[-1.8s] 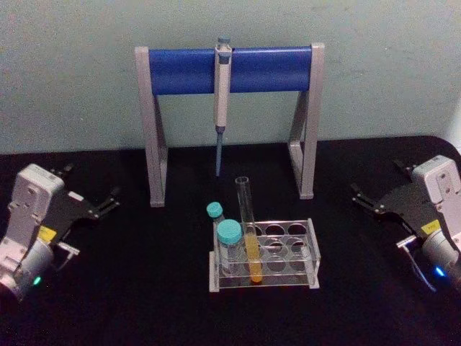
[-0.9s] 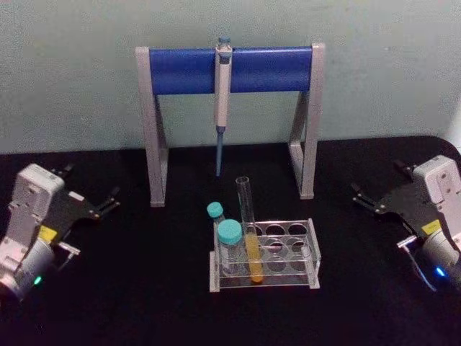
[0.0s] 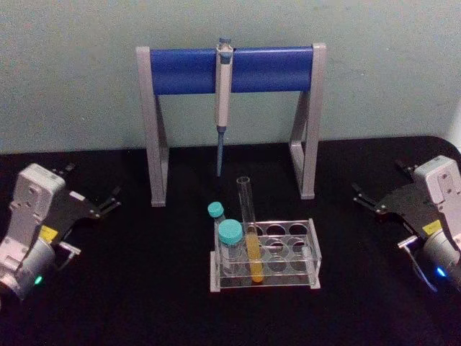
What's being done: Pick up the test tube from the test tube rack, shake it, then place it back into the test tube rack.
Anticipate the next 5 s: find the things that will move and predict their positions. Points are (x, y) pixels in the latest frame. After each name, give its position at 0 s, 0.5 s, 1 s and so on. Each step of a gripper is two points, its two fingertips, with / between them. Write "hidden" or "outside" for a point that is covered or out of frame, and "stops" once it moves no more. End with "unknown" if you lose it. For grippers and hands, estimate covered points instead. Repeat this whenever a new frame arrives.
robot's right gripper: (358, 185)/(399, 162) (357, 190)/(398, 167) (348, 216)/(389, 191) (324, 233)/(361, 204) (289, 243)/(323, 209) (252, 228)/(284, 196) (238, 218)/(269, 189) (232, 219)/(264, 191) (233, 218)/(263, 192) (240, 211)/(256, 197) (246, 208)/(253, 201)

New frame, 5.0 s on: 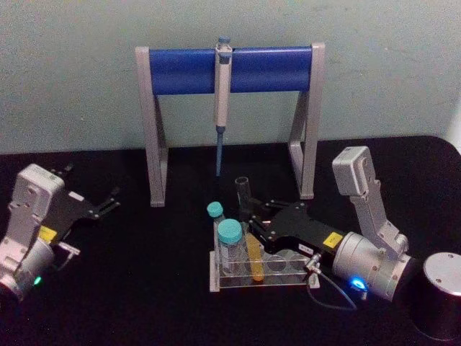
glass test tube with orange liquid: (250, 228) (250, 226) (259, 205) (266, 174) (271, 160) (274, 182) (264, 178) (258, 154) (264, 149) (259, 154) (258, 156)
robot's right gripper: (246, 208)/(253, 201) (247, 207)/(254, 200) (259, 184)/(267, 177) (271, 148)/(280, 141) (268, 140)/(276, 133) (290, 157)/(298, 149) (253, 164)/(261, 156) (263, 130)/(271, 123) (276, 126)/(285, 119) (288, 158)/(297, 150) (256, 134)/(265, 127)

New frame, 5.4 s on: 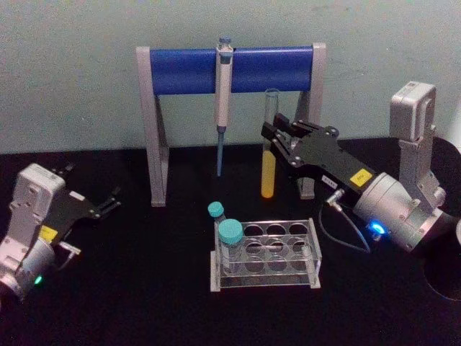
glass test tube with orange liquid: (269, 143) (294, 146) (270, 148) (260, 147) (270, 142) (273, 165) (270, 197) (266, 207) (264, 209) (262, 212) (258, 220)
robot's right gripper: (270, 123)/(279, 117) (294, 126)/(303, 120) (268, 154)/(277, 147) (264, 120)/(273, 114) (272, 119)/(281, 113) (276, 143)/(285, 136) (270, 181)/(278, 173) (267, 190)/(275, 182) (267, 189)/(275, 182) (264, 193)/(272, 185) (257, 202)/(265, 195)

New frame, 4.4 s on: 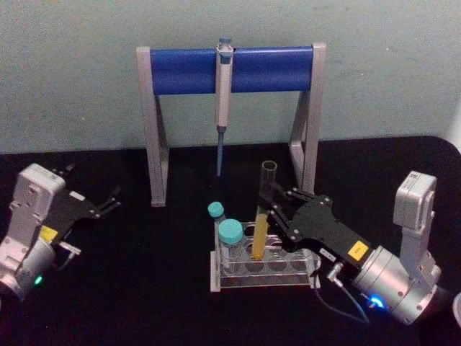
glass test tube with orange liquid: (263, 210) (258, 219) (256, 226) (256, 229) (254, 230) (249, 232) stops
robot's right gripper: (265, 192)/(273, 185) (258, 201)/(266, 193) (255, 210)/(263, 202) (255, 213)/(263, 206) (253, 215)/(264, 205) (244, 222)/(271, 197) (241, 224)/(274, 193) (284, 163)/(325, 130) (353, 186)/(402, 169) (345, 224)/(390, 209) (344, 225)/(388, 210)

